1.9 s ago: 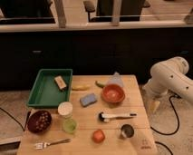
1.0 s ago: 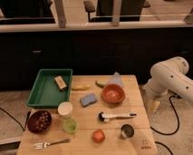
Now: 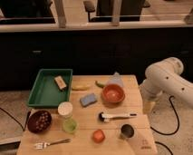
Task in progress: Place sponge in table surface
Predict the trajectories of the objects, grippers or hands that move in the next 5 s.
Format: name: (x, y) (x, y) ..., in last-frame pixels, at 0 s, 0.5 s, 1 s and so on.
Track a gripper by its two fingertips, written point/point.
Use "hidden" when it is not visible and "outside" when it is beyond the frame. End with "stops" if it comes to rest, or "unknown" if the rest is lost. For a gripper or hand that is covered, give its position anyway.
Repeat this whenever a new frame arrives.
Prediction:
robot's right gripper: (142, 113)/(136, 91) (138, 113)/(131, 91) (127, 112)/(121, 90) (117, 111)/(112, 89) (111, 109)/(106, 88) (106, 108)/(103, 88) (101, 106)/(98, 87) (99, 106)/(96, 87) (97, 107)/(94, 88) (97, 107)/(94, 90) (97, 108)/(94, 91)

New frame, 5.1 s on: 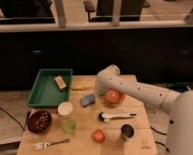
robot's right gripper: (96, 108)/(95, 91) (96, 109)/(95, 92) (96, 110)/(95, 93) (96, 110)/(95, 93) (96, 110)/(95, 93) (96, 111)/(95, 94) (96, 111)/(95, 94) (96, 111)/(95, 94) (96, 111)/(95, 94) (95, 109)/(90, 92) (94, 108)/(85, 93)

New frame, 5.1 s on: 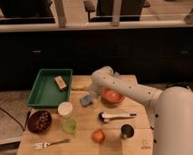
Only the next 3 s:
blue sponge: (88, 100) (88, 100) (88, 100) (87, 100) (89, 98) (90, 96) (91, 94)
robot's right gripper: (94, 108)/(85, 93) (93, 109)/(83, 95) (89, 106)/(84, 100) (87, 104)/(87, 103) (88, 101)/(88, 100) (89, 97)/(88, 96) (90, 95)/(89, 94)

